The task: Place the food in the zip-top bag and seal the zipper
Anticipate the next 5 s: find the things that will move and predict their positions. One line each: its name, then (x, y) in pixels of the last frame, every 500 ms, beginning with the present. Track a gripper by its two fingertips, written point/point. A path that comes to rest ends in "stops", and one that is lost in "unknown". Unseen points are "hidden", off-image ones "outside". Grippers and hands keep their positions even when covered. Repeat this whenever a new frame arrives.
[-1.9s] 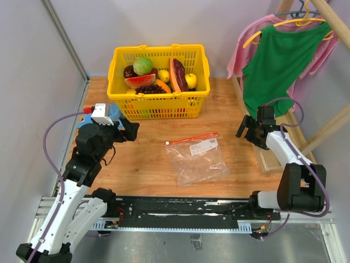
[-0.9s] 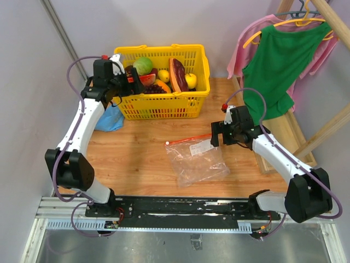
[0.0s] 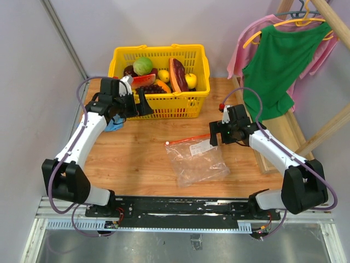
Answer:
clear zip-top bag with orange zipper: (197, 159) (197, 159) (197, 159) (197, 159) (197, 159) (197, 159) (197, 156) (200, 149) (200, 144) stops
dark red and orange meat slab: (178, 76) (178, 76) (178, 76) (176, 78) (174, 81) stops
watermelon slice: (141, 82) (141, 82) (141, 82) (139, 85) (138, 90) stops
green cabbage: (143, 66) (143, 66) (143, 66) (140, 69) (137, 74) stops
robot's left gripper: (137, 114)/(152, 111) (133, 80)/(149, 83) (142, 93)/(156, 96) (146, 98)/(159, 102) (148, 105)/(162, 109) (142, 108)/(157, 110) (144, 123)/(157, 125) (144, 112)/(158, 120) (155, 111)/(165, 119) (169, 118)/(176, 127) (176, 122)/(182, 131)
robot's right gripper: (210, 142)/(228, 139) (210, 142)/(228, 138) (211, 142)/(228, 137) (211, 142)/(228, 137) (207, 145)/(223, 141) (208, 148)/(217, 146) (212, 143)/(213, 143) (212, 132)/(212, 132) (203, 130)/(203, 130) (201, 129)/(202, 128) (200, 128)/(201, 128)

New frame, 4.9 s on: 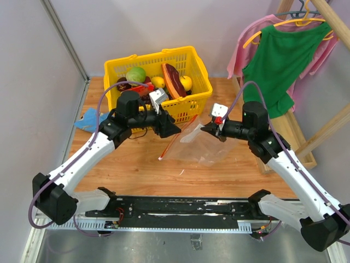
clear zip-top bag with orange zipper: (200, 143) (200, 141) (199, 139) (193, 133) (191, 129) (193, 132) (194, 133) (194, 134) (194, 134) (201, 135) (203, 138)
robot's left gripper: (175, 122)/(181, 130) (176, 123)/(181, 129) (180, 132)/(180, 132) (179, 131)/(179, 131) (178, 129)/(178, 129) (185, 132)/(185, 132) (186, 133)/(186, 133) (186, 133)/(186, 133) (183, 131)/(183, 131) (181, 129)/(181, 129) (175, 129)/(175, 129)
robot's right gripper: (201, 128)/(201, 128) (200, 128)/(200, 127) (199, 126)/(200, 125) (203, 122)/(208, 115) (200, 123)/(214, 115) (186, 123)/(201, 118) (186, 125)/(199, 122) (187, 129)/(200, 126) (194, 132)/(203, 129) (211, 128)/(212, 128) (222, 130)/(223, 130)

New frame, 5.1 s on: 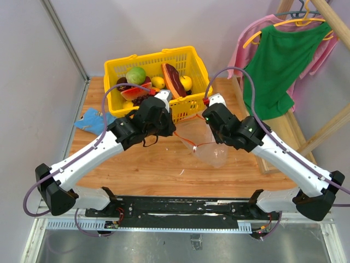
clear zip-top bag with orange zipper: (202, 139) (206, 140) (208, 140) (212, 134) (214, 131) stops
dark red and orange meat slab: (173, 82) (173, 82) (173, 82) (173, 82) (174, 82) (174, 82) (175, 82) (175, 81) (169, 73) (173, 72) (177, 73)
robot's left gripper: (175, 128)/(175, 128) (180, 123)/(188, 124) (181, 124)/(192, 125) (171, 104)/(184, 103) (152, 81)/(164, 77) (160, 76)/(170, 72) (165, 74)/(172, 71) (171, 73)/(171, 73) (165, 60)/(166, 60) (169, 59)/(169, 59) (167, 62)/(167, 62)
robot's right gripper: (220, 132)/(221, 132) (209, 135)/(209, 135) (206, 135)/(207, 134) (215, 128)/(216, 128) (215, 125)/(216, 125) (214, 125)/(215, 125) (214, 127)/(214, 127) (214, 127)/(214, 127) (214, 124)/(214, 124) stops

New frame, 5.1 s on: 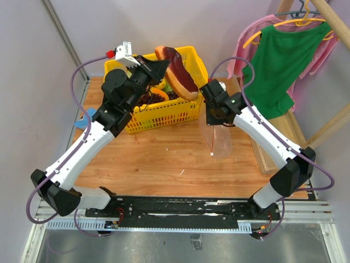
clear zip-top bag with orange zipper: (215, 129) (214, 130) (212, 130) (210, 129) (209, 128) stops
dark red and orange meat slab: (177, 73) (183, 82) (184, 87) (187, 94) (191, 102) (193, 108) (195, 115) (198, 121) (202, 126) (205, 129) (205, 128)
robot's left gripper: (167, 60)/(167, 60) (174, 70)/(175, 70) (175, 74)/(175, 74) (179, 79)/(179, 79) (187, 90)/(187, 90) (189, 95)/(190, 95) (193, 102)/(194, 102) (198, 111)/(198, 111) (201, 116)/(203, 116) (197, 115)/(206, 116) (193, 112)/(206, 113)
robot's right gripper: (212, 122)/(212, 122) (210, 122)/(210, 122) (207, 121)/(208, 121) (206, 120)/(207, 120) (205, 118)/(205, 118) stops

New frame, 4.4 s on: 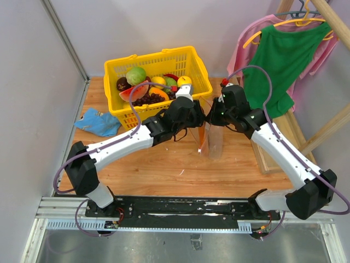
dark red and orange meat slab: (205, 129) (205, 129) (205, 128) (204, 128) (203, 128) (205, 129) (213, 133) (218, 136) (217, 137) stops
robot's left gripper: (197, 116)/(206, 117) (197, 111)/(209, 112) (182, 116)/(195, 117) (193, 122)/(193, 122) (197, 114)/(197, 114) (192, 117)/(192, 117) (196, 122)/(196, 122) (188, 118)/(194, 118) (162, 94)/(179, 99) (137, 81)/(154, 85) (133, 83)/(147, 87)
robot's right gripper: (205, 119)/(205, 119) (204, 118)/(204, 118) (203, 119)/(203, 119) (203, 119)/(204, 119) (216, 115)/(217, 115) (220, 117)/(221, 117) (224, 115)/(224, 114) (218, 116)/(219, 116) (217, 117)/(217, 116) stops

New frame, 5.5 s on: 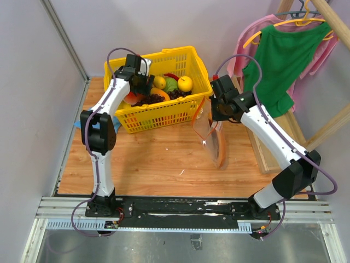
clear zip-top bag with orange zipper: (211, 132) (211, 132) (211, 132) (210, 132) (210, 132) (208, 132) (205, 132) (200, 133) (199, 132) (197, 131) (196, 130)
dark red and orange meat slab: (217, 139) (217, 139) (217, 139) (217, 139) (217, 139) (214, 138) (209, 138) (203, 138) (201, 138) (202, 137) (201, 134)
watermelon slice: (135, 95) (135, 97) (134, 99) (131, 94) (140, 90) (166, 97) (182, 104) (197, 111) (195, 119) (193, 126) (194, 135)
green cabbage: hidden hidden hidden (139, 86) (134, 98) (135, 98) hidden (135, 98) stops
robot's left gripper: (136, 90)/(149, 94) (134, 92)/(149, 97) (137, 96)/(147, 99) (135, 84)/(145, 87) (143, 74)/(153, 74) (171, 78)/(179, 78) (186, 84)/(192, 86) (203, 95)/(207, 100) (202, 107)/(207, 112) (201, 116)/(206, 122) (197, 116)/(207, 122)
robot's right gripper: (215, 118)/(215, 118) (214, 118)/(214, 118) (213, 118)/(213, 118) (213, 118)/(213, 118) (212, 118)/(212, 118) (210, 119)/(211, 119) (207, 120)/(208, 121) (204, 121)/(204, 121) (203, 120)/(204, 120) stops

